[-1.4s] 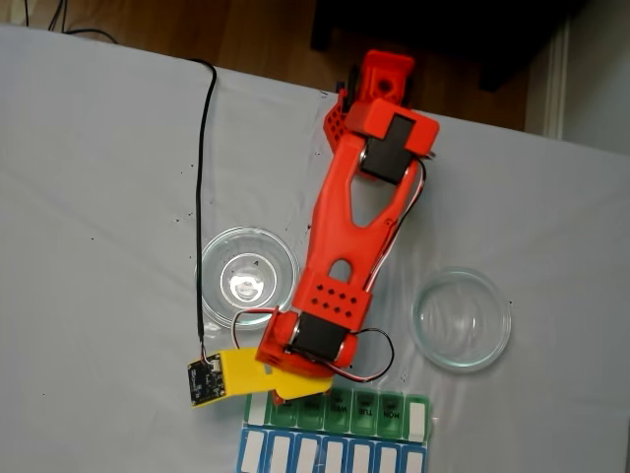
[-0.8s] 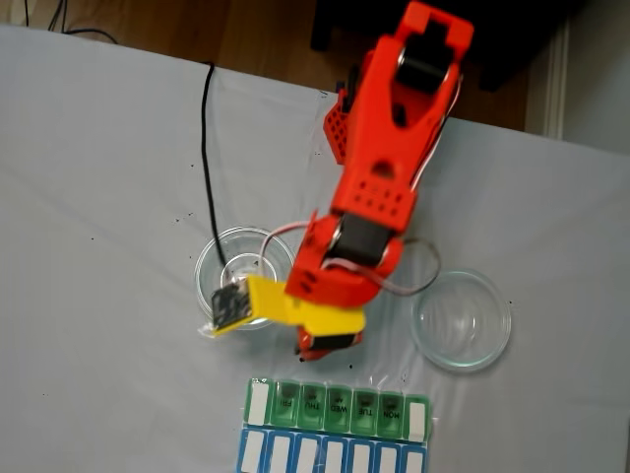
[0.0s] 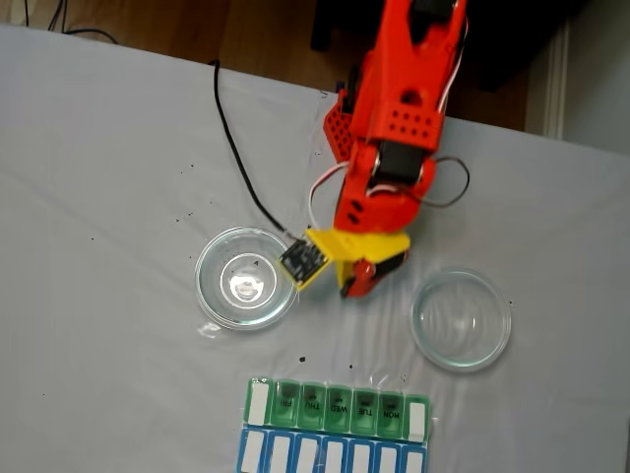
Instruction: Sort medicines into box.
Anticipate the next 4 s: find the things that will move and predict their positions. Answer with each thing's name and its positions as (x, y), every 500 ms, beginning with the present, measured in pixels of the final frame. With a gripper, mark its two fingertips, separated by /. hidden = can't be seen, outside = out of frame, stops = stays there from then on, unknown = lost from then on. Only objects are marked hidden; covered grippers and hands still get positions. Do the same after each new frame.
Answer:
red and yellow gripper: (342, 295)/(345, 297) (354, 226)/(358, 228) (351, 242)/(355, 244) stops

